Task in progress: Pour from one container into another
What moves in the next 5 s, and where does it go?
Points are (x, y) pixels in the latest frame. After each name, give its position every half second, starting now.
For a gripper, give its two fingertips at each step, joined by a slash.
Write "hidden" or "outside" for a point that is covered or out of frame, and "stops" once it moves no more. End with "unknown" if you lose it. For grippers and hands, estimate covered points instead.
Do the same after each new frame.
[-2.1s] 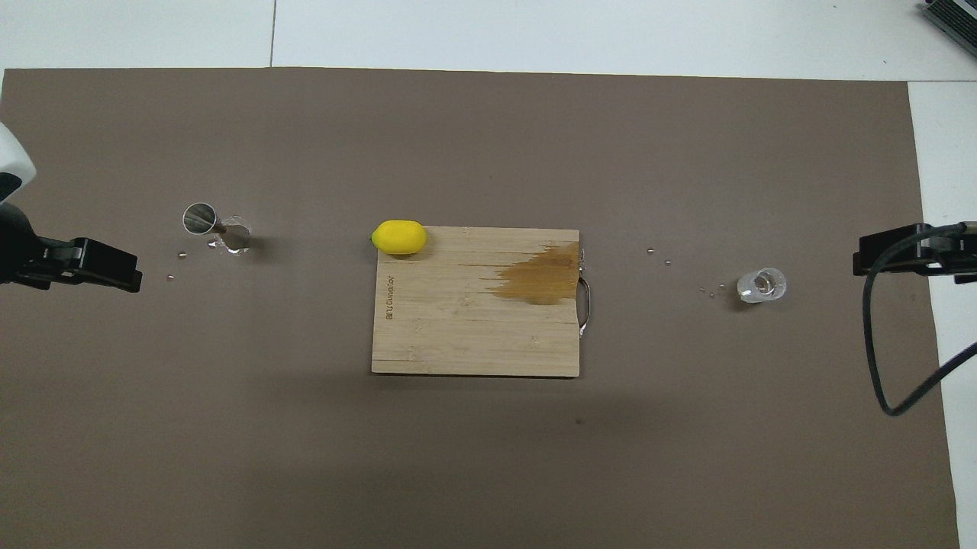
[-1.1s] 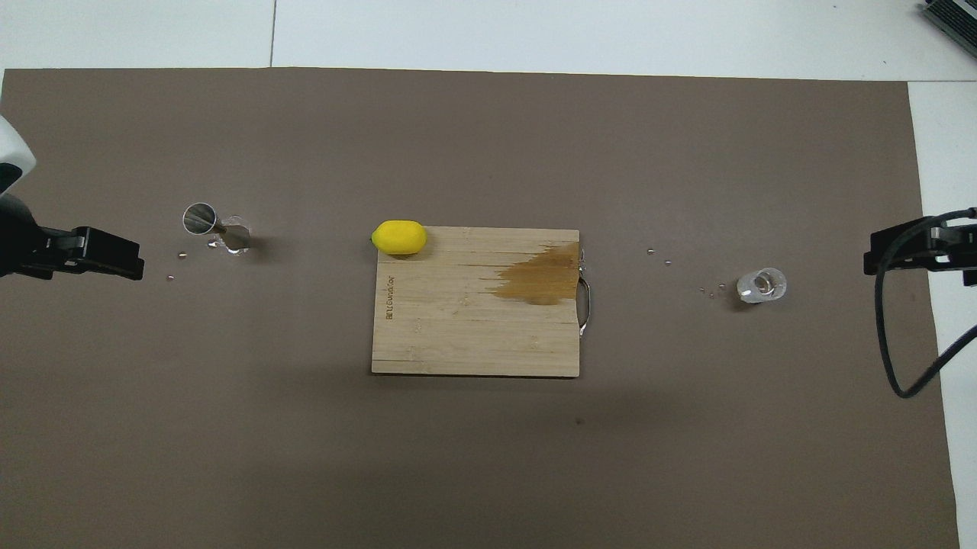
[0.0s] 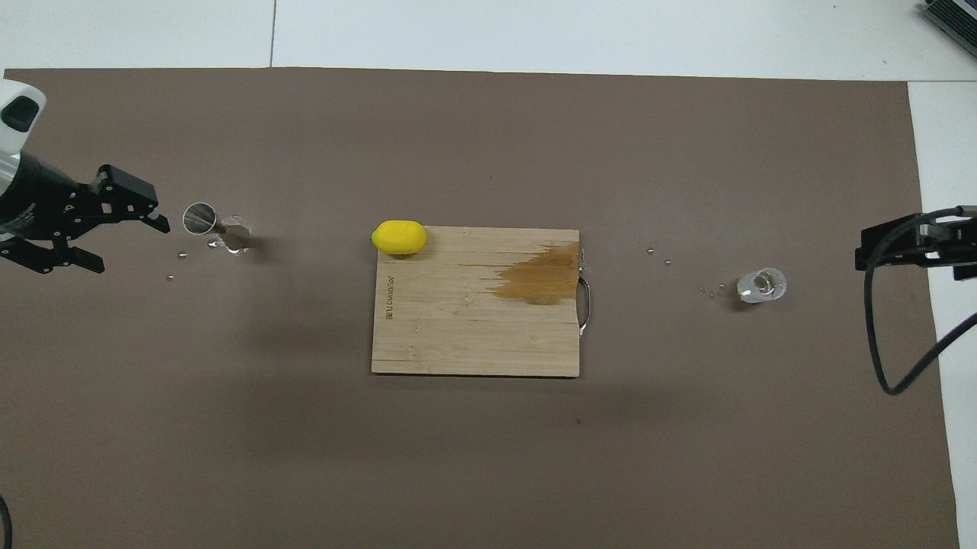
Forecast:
steel jigger: (217, 227) (217, 227) (217, 227) (217, 227) (217, 227) (217, 227) (217, 226) (222, 219) (267, 192) (363, 204) (508, 250)
robot's left gripper: (161, 226)/(100, 263) (138, 191)/(137, 259) (143, 191)/(174, 243) (163, 199)/(195, 242) (176, 193)/(210, 231) (185, 194)/(217, 229) (194, 200)/(218, 226) (201, 200)/(220, 220) (270, 163)/(287, 189) (397, 174)/(412, 204) (508, 231)/(525, 260)
robot's right gripper: (956, 269)/(863, 260) (950, 277)/(858, 269) (959, 279)/(865, 271) (975, 279)/(880, 268) (960, 267)/(868, 257) (951, 269)/(860, 261) (948, 275)/(857, 266) (946, 281)/(856, 272) stops

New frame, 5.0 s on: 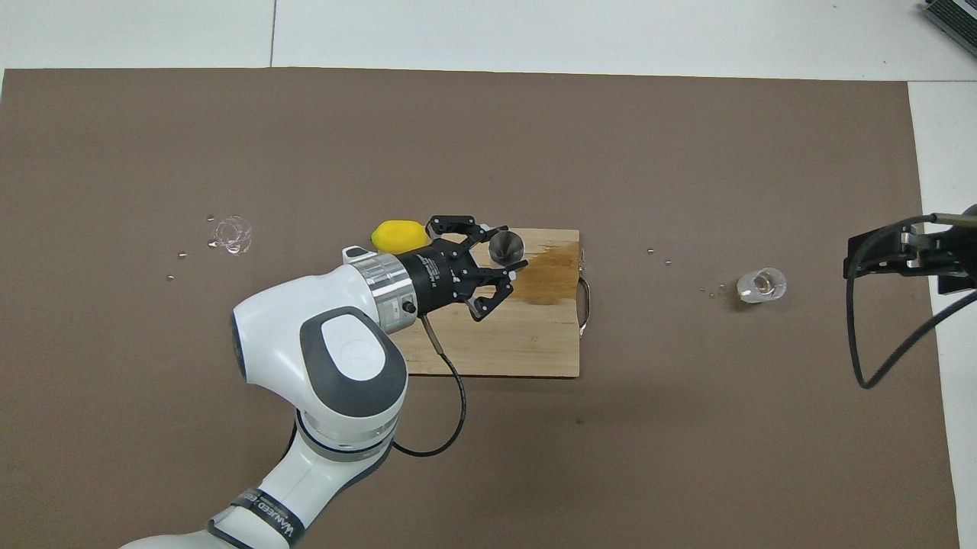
steel jigger: (505, 249) (541, 270) (549, 284) stops
small clear glass: (762, 285) (762, 285) (762, 285) (762, 285) (762, 285) (762, 285) (762, 285) (762, 285) (762, 287) (757, 286) (728, 269)
robot's left gripper: (503, 227)/(521, 256) (540, 248)/(555, 277) (550, 262)/(564, 291) (549, 264)/(563, 292) (537, 263)/(561, 313) (516, 244)/(544, 296) (455, 219)/(486, 276) (339, 148)/(372, 212) (240, 75)/(284, 147) (171, 73)/(189, 154) (144, 142)/(119, 206)
robot's right gripper: (940, 282)/(851, 270) (912, 319)/(843, 267) (854, 330)/(826, 263) (829, 317)/(822, 258) (809, 320)/(812, 266) (782, 318)/(787, 266) (768, 316)/(774, 264) (760, 315)/(764, 264) (755, 307)/(758, 272) (752, 300)/(755, 273) (722, 285)/(725, 256)

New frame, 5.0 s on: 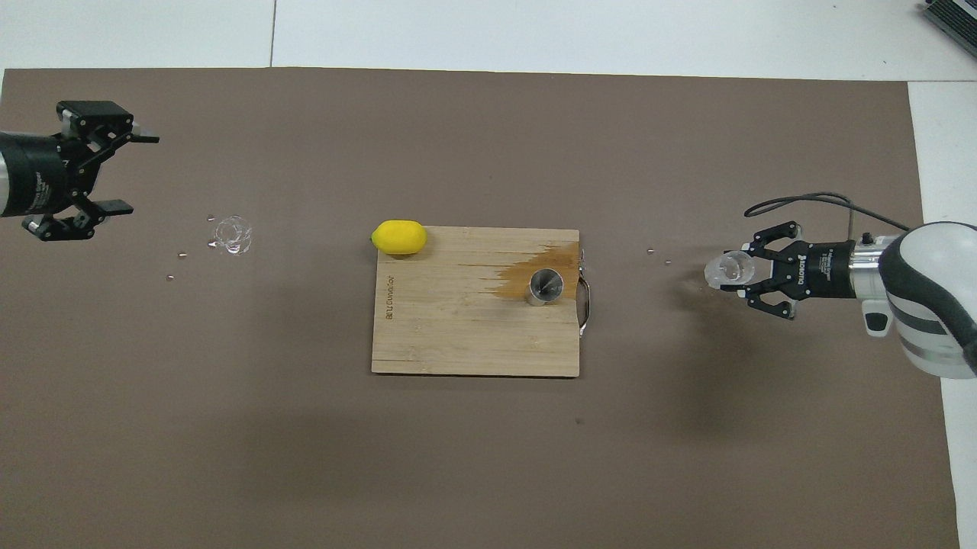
small clear glass: (730, 270) (694, 262) (620, 259) (597, 259) (575, 267) hidden hidden hidden (565, 270) stops
robot's left gripper: (147, 136)/(125, 201) (159, 226)/(91, 248) (123, 267)/(39, 263) (103, 263)/(15, 258) (103, 263)/(15, 259) (106, 264)/(18, 259) stops
robot's right gripper: (725, 286)/(727, 257) (679, 281)/(678, 250) (619, 279)/(617, 246) (606, 276)/(602, 244) (585, 282)/(577, 251) (592, 284)/(579, 253) (589, 283)/(574, 253) stops

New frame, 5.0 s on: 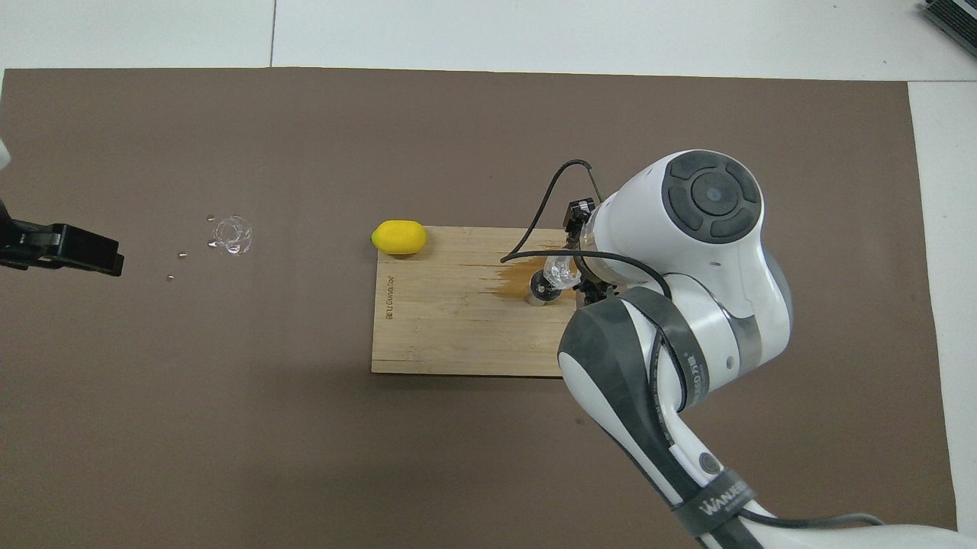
small clear glass: (563, 271) (603, 256) (673, 254) (732, 280) (755, 294) stops
robot's right gripper: (585, 280)/(578, 247) (616, 274)/(612, 243) (685, 275)/(684, 245) (727, 296)/(725, 266) (753, 308)/(750, 279) (752, 315)/(749, 285) (776, 323)/(773, 269) (795, 333)/(784, 275) (755, 328)/(715, 285) (802, 286)/(734, 267) (920, 252)/(832, 242)

